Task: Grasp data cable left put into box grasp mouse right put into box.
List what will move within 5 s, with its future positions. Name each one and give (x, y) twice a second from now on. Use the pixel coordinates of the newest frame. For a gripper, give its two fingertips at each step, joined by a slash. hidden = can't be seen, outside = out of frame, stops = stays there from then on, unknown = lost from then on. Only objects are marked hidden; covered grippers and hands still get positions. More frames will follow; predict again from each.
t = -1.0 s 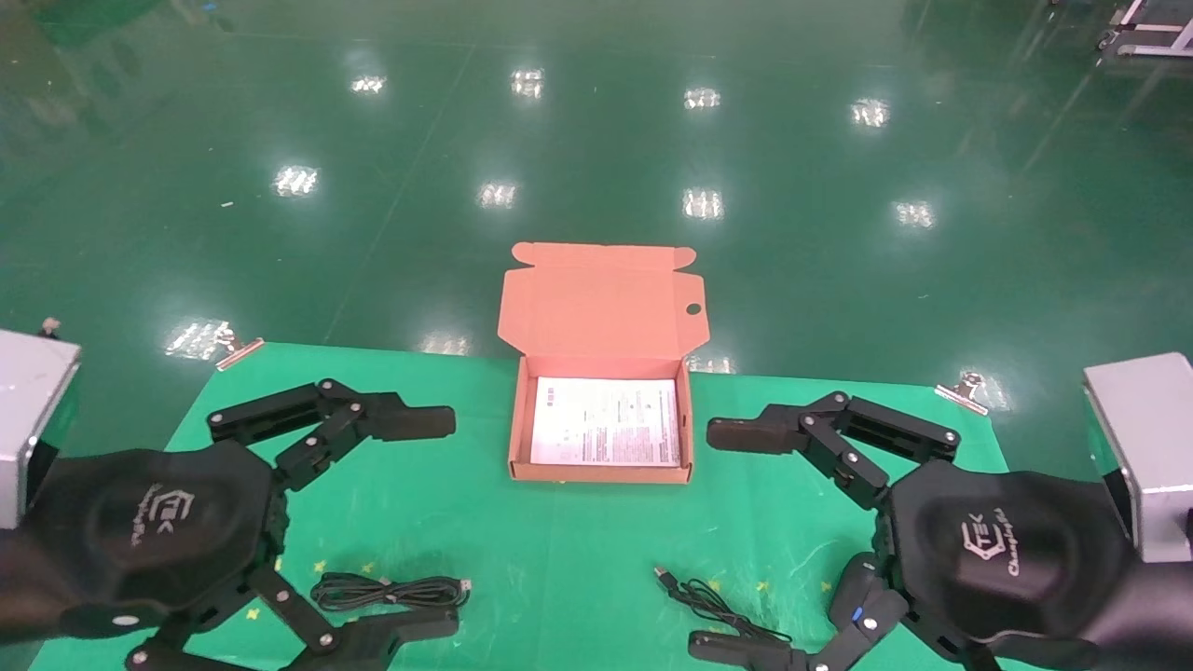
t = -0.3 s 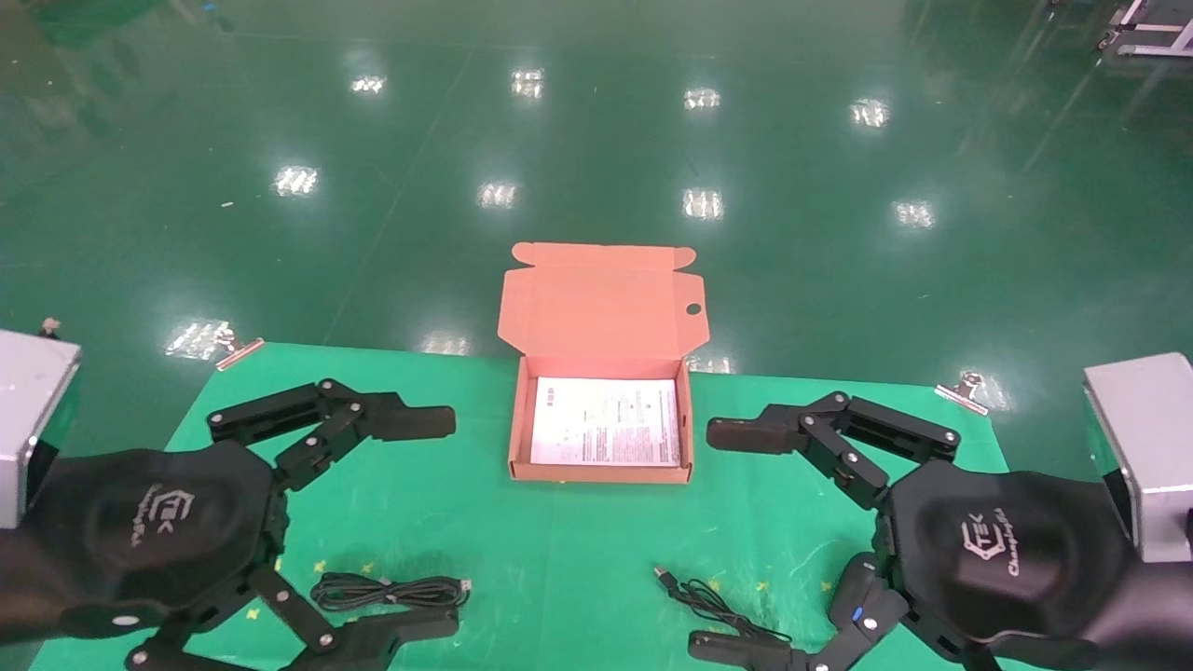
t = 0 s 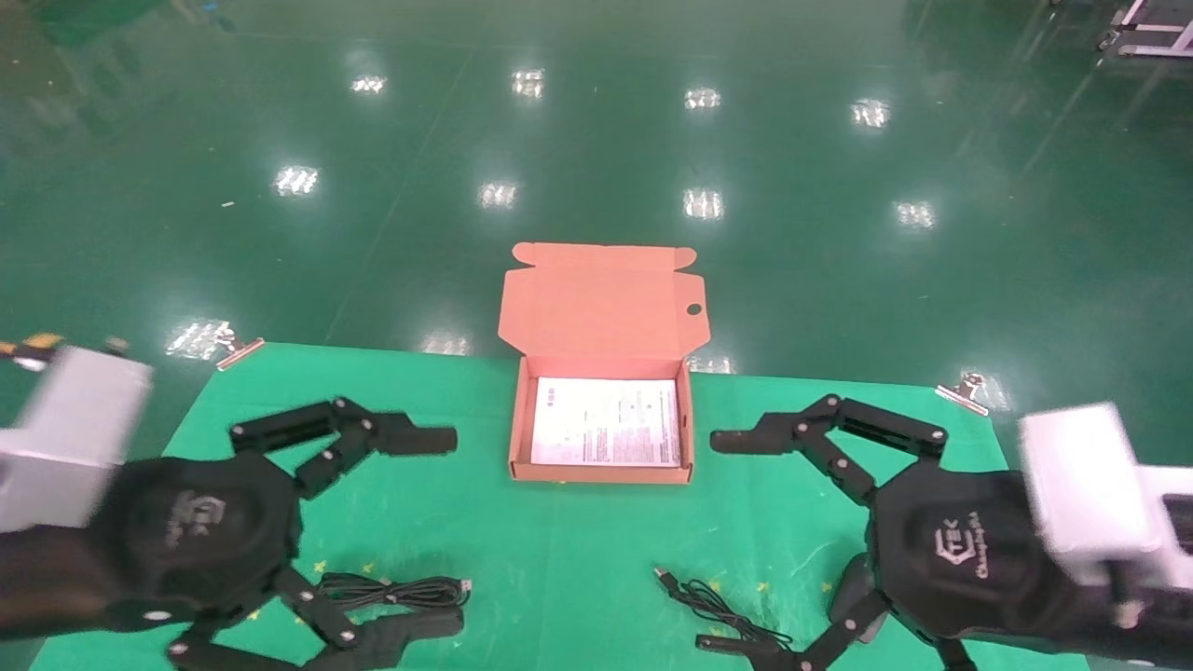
black coiled data cable: (390, 595) (390, 595) (390, 595) (390, 595) (390, 595) (390, 595) (390, 595) (391, 595) (386, 571) (389, 409) (417, 213)
black wired mouse: (848, 600) (848, 600) (848, 600) (848, 600) (848, 600) (848, 600) (848, 600) (846, 600) (838, 582) (776, 399) (671, 208)
robot's left gripper: (447, 615)/(446, 472) (418, 650)/(428, 536) (378, 643)/(392, 551) (369, 639)/(378, 557) (376, 639)/(378, 564) (379, 642)/(377, 570) (382, 637)/(381, 573) (386, 625)/(385, 586) (386, 594)/(386, 581) (382, 427)/(382, 417) (405, 235)/(404, 225)
robot's right gripper: (724, 638)/(726, 490) (773, 645)/(743, 535) (784, 653)/(744, 568) (784, 667)/(748, 589) outside/(756, 597) outside/(757, 596) (777, 666)/(757, 603) (769, 651)/(758, 618) (774, 612)/(771, 603) (787, 383)/(787, 378) (664, 159)/(666, 153)

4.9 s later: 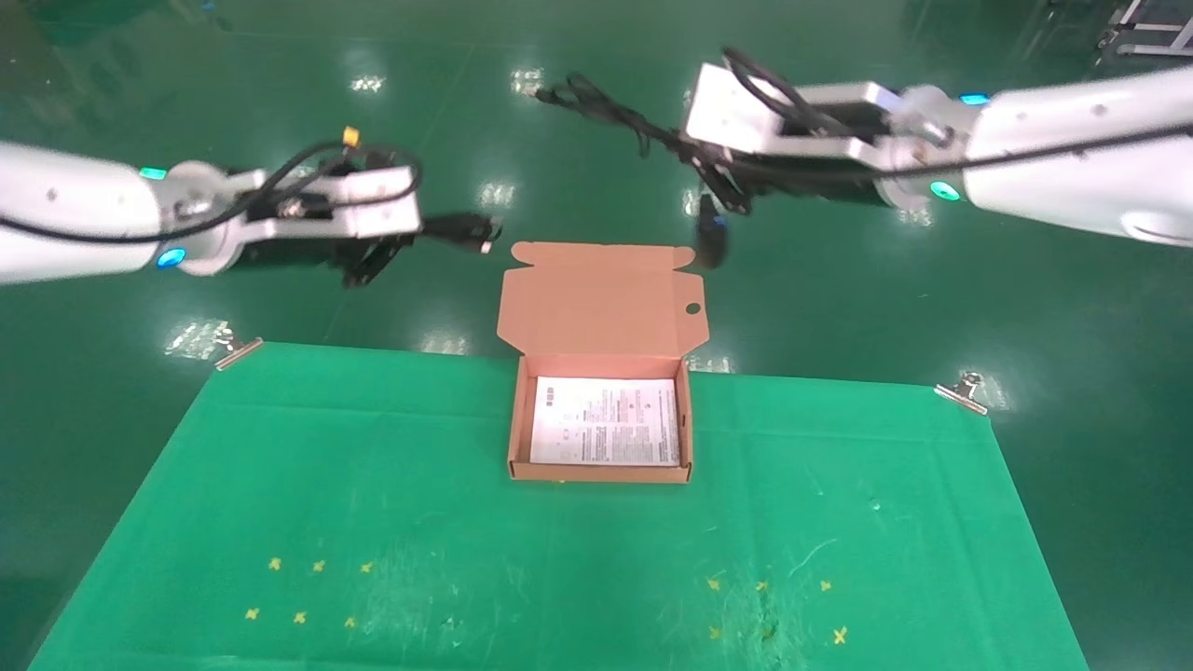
black coiled data cable: (418, 226) (385, 188) (324, 216) (280, 237) (289, 242) (353, 261) (492, 309) (584, 368) (603, 385) (593, 407) (591, 410)
black wired mouse: (693, 209) (600, 242) (595, 322) (567, 393) (573, 433) (584, 439) (595, 438) stops
robot's left gripper: (404, 253)/(403, 243) (387, 199)/(384, 189) (303, 239)/(301, 230) (256, 252)/(254, 243) (257, 254)/(254, 244) (337, 277)/(335, 268) (493, 317)/(492, 309) (573, 367)/(572, 359) (588, 386)/(587, 377) (574, 341)/(571, 316) (558, 320)/(545, 269)
robot's right gripper: (678, 177)/(679, 171) (620, 150)/(621, 144) (599, 262)/(600, 257) (561, 351)/(562, 346) (593, 391)/(595, 387) (620, 390)/(625, 379) (726, 330)/(741, 297) (790, 326)/(819, 267) (795, 331)/(828, 262) (808, 289)/(841, 215) (811, 292)/(840, 214)

